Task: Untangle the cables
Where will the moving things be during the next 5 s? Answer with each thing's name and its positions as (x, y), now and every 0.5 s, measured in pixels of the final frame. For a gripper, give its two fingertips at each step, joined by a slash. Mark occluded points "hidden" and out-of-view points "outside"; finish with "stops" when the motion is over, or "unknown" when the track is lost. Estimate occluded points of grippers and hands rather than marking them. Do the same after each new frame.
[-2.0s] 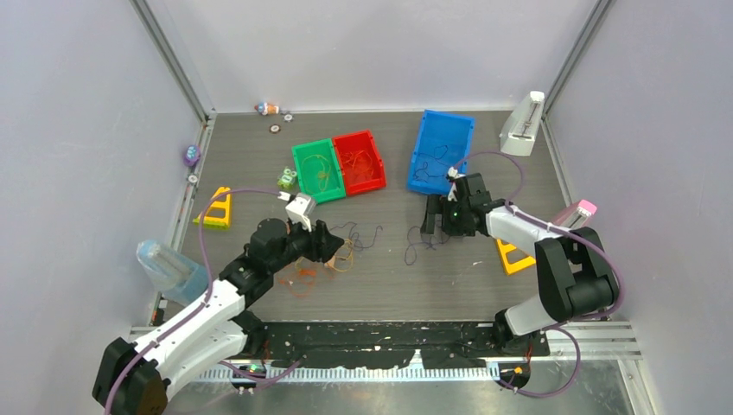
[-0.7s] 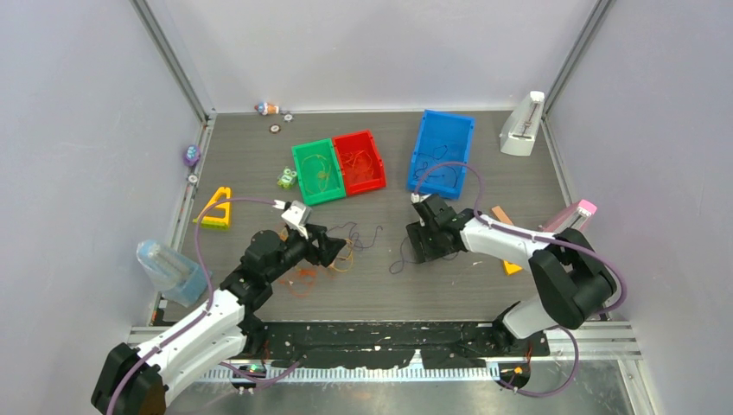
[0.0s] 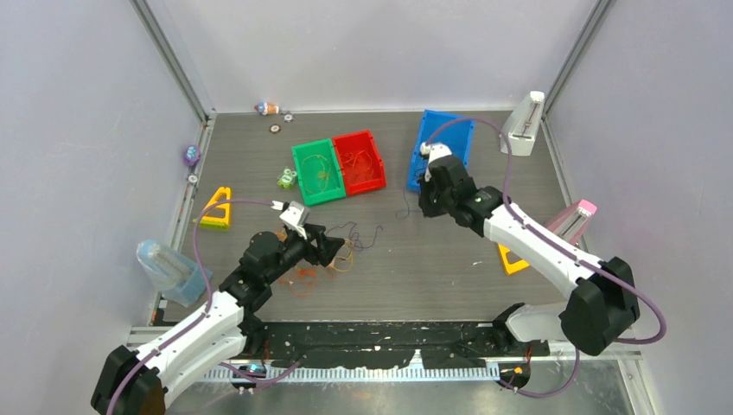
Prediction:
purple cable: (412, 203) (435, 163) (441, 151) (441, 154) (442, 161) (445, 162) stops
robot's left gripper: (325, 228)/(343, 238) (325, 228)/(343, 238) (325, 229)/(343, 238) (325, 230)/(343, 239) (326, 230)/(343, 239) (326, 230)/(343, 239) (324, 229)/(345, 240) (288, 230)/(319, 231) (262, 250)/(295, 242) (262, 250)/(294, 239) (271, 254)/(301, 240)
robot's right gripper: (422, 204)/(423, 203) (443, 140)/(444, 140) (437, 142)/(438, 143) (447, 140)/(449, 140) (433, 158)/(453, 156) (429, 147)/(454, 145) (392, 201)/(422, 193) (381, 230)/(407, 220) (356, 238)/(381, 226) (328, 234)/(356, 223) (351, 237)/(362, 232)

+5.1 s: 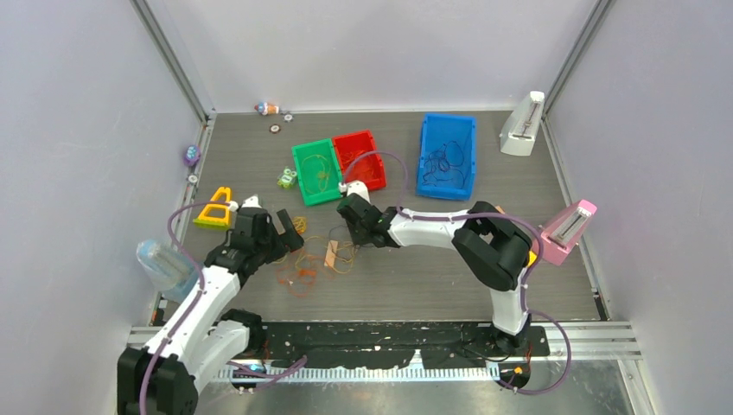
purple cable: (349, 238) (379, 230) (424, 220) (423, 210) (422, 201) (416, 193) (413, 184) (410, 175) (435, 169) (470, 176) (487, 175)
yellow cable: (334, 256) (347, 249) (375, 234) (398, 225) (421, 216) (423, 210) (420, 204) (415, 197) (408, 208) (374, 216) (294, 226)
robot's left gripper: (272, 253)/(301, 239) (277, 253)/(294, 243) (282, 236)/(283, 236) (271, 229)/(272, 228) (299, 232)/(328, 229) (361, 216)/(382, 233) (379, 223)/(396, 241) (393, 212)/(412, 229) (408, 205)/(409, 205) (338, 214)/(339, 214) (271, 211)/(272, 211)
robot's right gripper: (358, 234)/(360, 233) (395, 219)/(396, 218) (438, 203)/(439, 203) (447, 193)/(448, 193) (434, 175)/(435, 175) (422, 175)/(423, 175) (424, 154)/(425, 154) (422, 146)/(423, 146) (432, 140)/(433, 140) (505, 136)/(506, 136) (518, 140)/(519, 140)

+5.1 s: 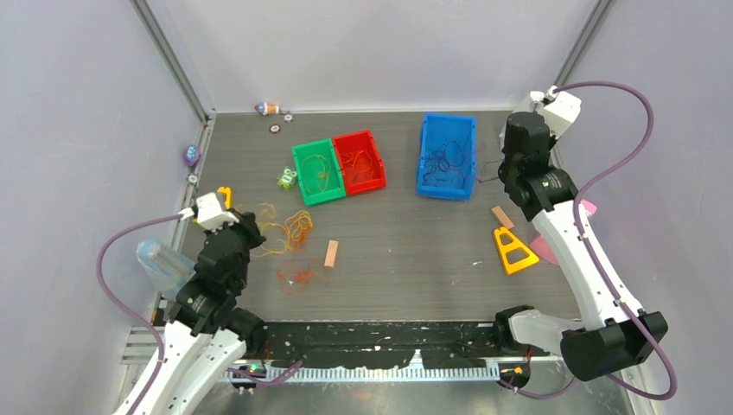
purple cable: (490, 173) (494, 165) (463, 161) (444, 164) stops
yellow cable: (266, 229) (262, 230) (263, 218) (277, 200) (324, 184) (323, 181) stops
robot's left gripper: (251, 213)/(251, 212) (248, 212)/(248, 211) (252, 199)/(253, 199) (266, 181)/(267, 181) (320, 154)/(321, 153) (323, 116)/(324, 115) (311, 131)/(311, 131) (284, 144)/(315, 140) (260, 202)/(294, 196) (257, 216)/(292, 213) (238, 219)/(272, 213)
robot's right gripper: (528, 137)/(529, 138) (519, 128)/(520, 129) (479, 112)/(480, 112) (445, 131)/(477, 134) (443, 143)/(477, 146) (442, 149)/(475, 152) (440, 151)/(471, 154) (422, 164)/(453, 163) (358, 243)/(382, 228) (318, 277)/(336, 257) (298, 277)/(315, 258)

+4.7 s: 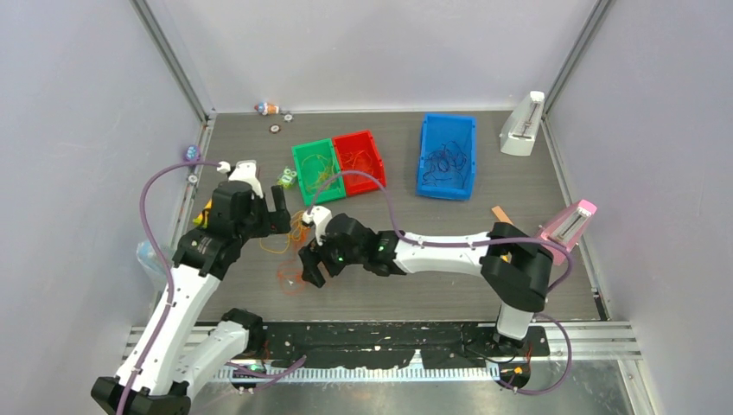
yellow cable: (287, 232) (287, 232) (299, 244) (312, 258) (317, 266) (298, 252) (276, 246) (258, 251) (250, 252) (260, 243) (270, 235)
orange cable: (301, 277) (301, 277) (325, 262) (354, 246) (379, 232) (393, 224) (410, 223) (429, 231) (442, 235) (455, 249) (468, 263)
orange cable: (299, 235) (299, 235) (313, 241) (329, 248) (339, 251) (330, 239) (316, 233) (300, 237) (289, 244) (295, 243) (301, 242)
robot's left gripper: (253, 218)/(288, 215) (231, 219)/(265, 211) (256, 224)/(289, 219) (296, 243)/(322, 240) (309, 255)/(332, 254) (296, 247)/(297, 247) (259, 239)/(260, 238) (243, 243)/(244, 242) (231, 241)/(232, 240) (256, 226)/(257, 226) (264, 227)/(264, 226)
robot's right gripper: (304, 276)/(322, 256) (302, 280)/(312, 268) (319, 265)/(320, 264) (377, 217)/(379, 216) (396, 225)/(398, 224) (437, 208)/(438, 208) (492, 210)/(494, 210) (519, 211)/(521, 212) (541, 214)/(543, 216) (431, 223)/(464, 220) (452, 243)/(486, 250)

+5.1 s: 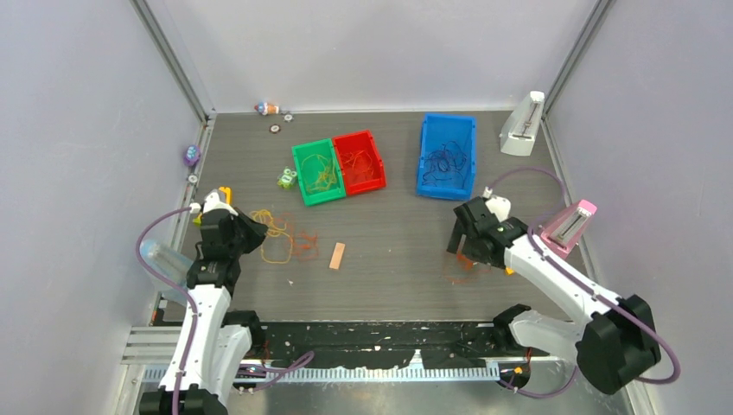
yellow cable: (271, 234) (271, 231) (272, 230) (275, 232) (276, 233) (276, 233) (290, 228) (308, 223) (324, 219) (320, 232) (318, 234)
orange cable: (470, 265) (465, 266) (435, 243) (386, 194) (363, 170) stops
orange cable: (301, 242) (301, 242) (301, 242) (301, 242) (301, 242) (301, 242) (316, 240) (336, 238) (352, 236) (348, 239) (342, 237)
robot's left gripper: (264, 226)/(265, 226) (264, 224)/(265, 223) (265, 224)/(265, 223) (268, 224)/(268, 224) (269, 225)/(270, 225) (270, 225)/(270, 225) (288, 218)/(289, 218) (331, 214)/(332, 214) (322, 212)/(323, 212) (318, 227)/(319, 227) (312, 223)/(312, 223)
robot's right gripper: (457, 249)/(491, 260) (452, 255)/(480, 271) (456, 246)/(457, 246) (384, 176)/(385, 176) (357, 153)/(358, 153) (352, 170)/(370, 159) (353, 166)/(379, 149) (391, 219)/(417, 200) (393, 227)/(420, 210) (380, 245)/(403, 227) (345, 263)/(362, 237)

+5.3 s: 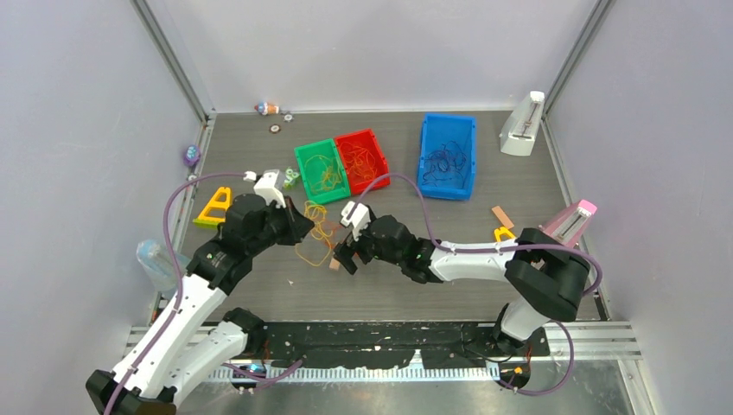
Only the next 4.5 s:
yellow cable: (316, 232) (317, 227) (317, 224) (315, 224) (316, 264) (366, 245) (363, 246) (365, 246) (352, 227) (334, 204)
orange cable: (338, 234) (337, 232) (337, 230) (337, 229) (361, 224) (386, 221) (392, 225) (397, 224) (412, 218) (426, 212)
robot's left gripper: (312, 222)/(312, 222) (318, 221)/(319, 221) (317, 218)/(318, 218) (317, 216)/(318, 216) (297, 220)/(323, 222) (311, 244)/(338, 248) (335, 241)/(352, 244) (353, 226)/(366, 227) (325, 214)/(326, 214) (262, 205)/(262, 204)
robot's right gripper: (335, 255)/(353, 229) (345, 257)/(365, 231) (331, 250)/(351, 222) (331, 228)/(332, 227) (375, 212)/(376, 211) (392, 214)/(393, 214) (405, 215)/(406, 215) (407, 217)/(408, 216) (456, 211)/(457, 211) (483, 217)/(483, 218)

